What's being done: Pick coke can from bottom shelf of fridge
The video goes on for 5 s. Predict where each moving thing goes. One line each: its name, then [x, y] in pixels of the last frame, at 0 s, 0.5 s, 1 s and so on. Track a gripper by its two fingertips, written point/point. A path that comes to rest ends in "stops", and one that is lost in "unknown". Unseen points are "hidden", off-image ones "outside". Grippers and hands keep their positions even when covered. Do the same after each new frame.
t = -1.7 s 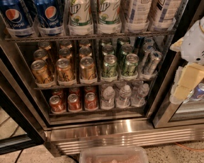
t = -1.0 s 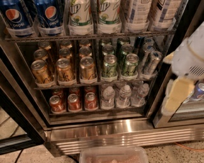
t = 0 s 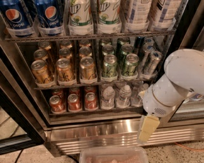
robot gripper: [141, 143]/[139, 94] [130, 148]/[131, 100] [118, 153]/[123, 105] [106, 149]/[113, 103] [101, 147]/[110, 102] [99, 149]/[109, 104] [94, 159]/[108, 116] [92, 152]/[111, 113] [90, 145]/[112, 110] [86, 140]/[111, 108] [83, 137]/[109, 108]

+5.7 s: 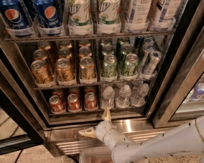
robot gripper: [79, 132]/[107, 107] [78, 129]/[104, 107] [78, 125]/[101, 108] [78, 121]/[97, 107] [78, 117]/[96, 107] [79, 114]/[96, 106] [78, 114]/[97, 105] [77, 114]/[98, 104] [79, 111]/[98, 103] [81, 108]/[98, 102] [82, 106]/[97, 101]

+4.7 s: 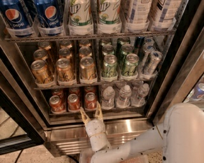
robot gripper: [81, 107]/[98, 102] [82, 105]/[97, 101] [83, 104]/[97, 100] [83, 103]/[98, 99] [83, 102]/[98, 99] [83, 101]/[98, 98] [82, 101]/[98, 97] [82, 99]/[98, 96] stops

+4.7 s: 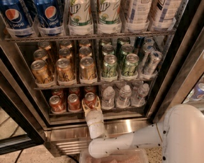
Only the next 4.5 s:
red coke can: [91, 101] [90, 100] [92, 102] [95, 104] [98, 107] [101, 109] [104, 111] [106, 114] [103, 117] [96, 123]
red coke can: [91, 93] [91, 94] [91, 95] [91, 98] [91, 101] stops
robot gripper: [83, 99]/[97, 96] [82, 99]/[97, 95] [84, 101]/[99, 97] [87, 104]/[102, 99] [90, 107]/[106, 102] [93, 110]/[108, 104] [96, 113]/[111, 106] [97, 116]/[112, 108] [94, 119]/[108, 110] [87, 124]/[100, 115]

